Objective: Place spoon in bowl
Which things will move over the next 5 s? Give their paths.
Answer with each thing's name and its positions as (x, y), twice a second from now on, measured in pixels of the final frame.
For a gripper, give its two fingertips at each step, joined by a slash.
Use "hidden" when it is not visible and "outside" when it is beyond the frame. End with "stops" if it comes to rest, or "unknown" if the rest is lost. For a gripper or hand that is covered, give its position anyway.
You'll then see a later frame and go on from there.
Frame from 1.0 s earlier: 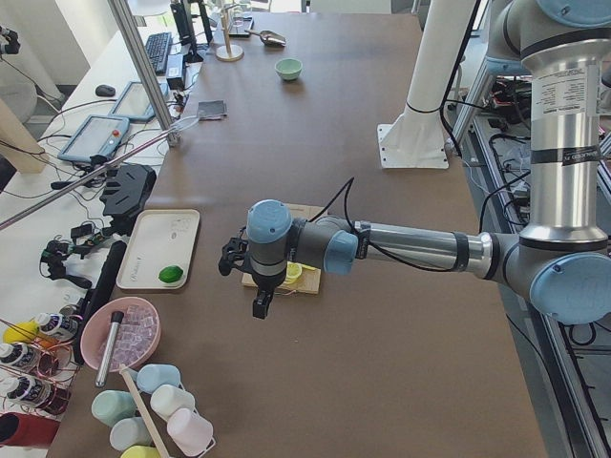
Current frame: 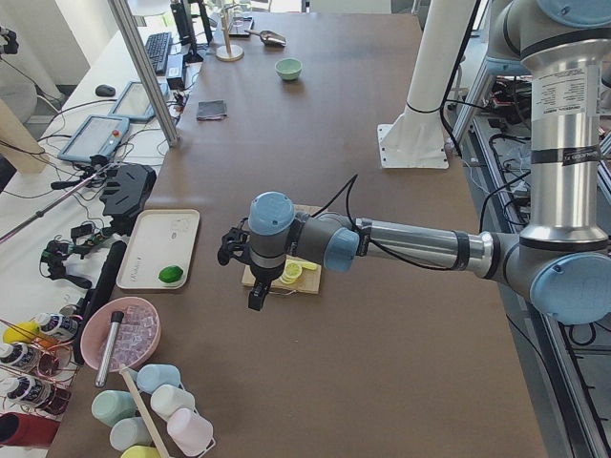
white spoon: hidden hidden hidden hidden hidden (284, 227) (284, 227) (284, 227) (284, 227) (286, 212) (289, 193)
light green bowl: (288, 69) (288, 69) (288, 69) (288, 69) (288, 69) (288, 69) (288, 69) (291, 78) (297, 96) hidden hidden
left gripper: (251, 308)/(258, 310) (251, 308)/(258, 310) (251, 306)/(258, 308) (254, 281)/(261, 284) (257, 257)/(264, 259) (260, 233)/(266, 236) (263, 226)/(269, 229) (264, 222)/(270, 225) (264, 221)/(269, 225) (267, 208)/(272, 211) (270, 190)/(275, 193)
right gripper: outside outside outside outside outside (293, 53)/(293, 50) (292, 59)/(292, 56) (293, 71)/(293, 68) (299, 89)/(299, 87) (307, 107)/(307, 105) (317, 125)/(317, 122)

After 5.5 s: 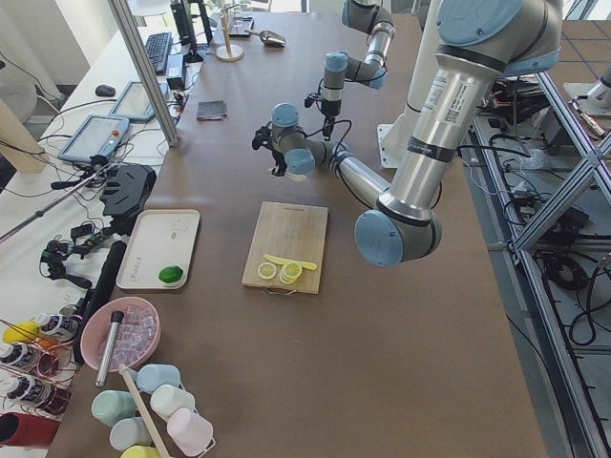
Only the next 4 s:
white spoon: (291, 175) (298, 151) hidden hidden hidden hidden (309, 149) stops
left gripper: (274, 174)/(279, 176) (284, 152)/(289, 154) (280, 156)/(285, 158) (275, 163)/(280, 166) (268, 178)/(273, 180) (253, 231)/(259, 233) (244, 274)/(251, 275) (251, 284)/(258, 286) (258, 294)/(265, 296)
right gripper: (327, 142)/(327, 139) (320, 130)/(320, 126) (313, 114)/(313, 110) (306, 97)/(306, 94) (300, 80)/(301, 77) (300, 64)/(301, 61) (300, 49)/(301, 46) (300, 39)/(301, 36) (301, 30)/(302, 27)

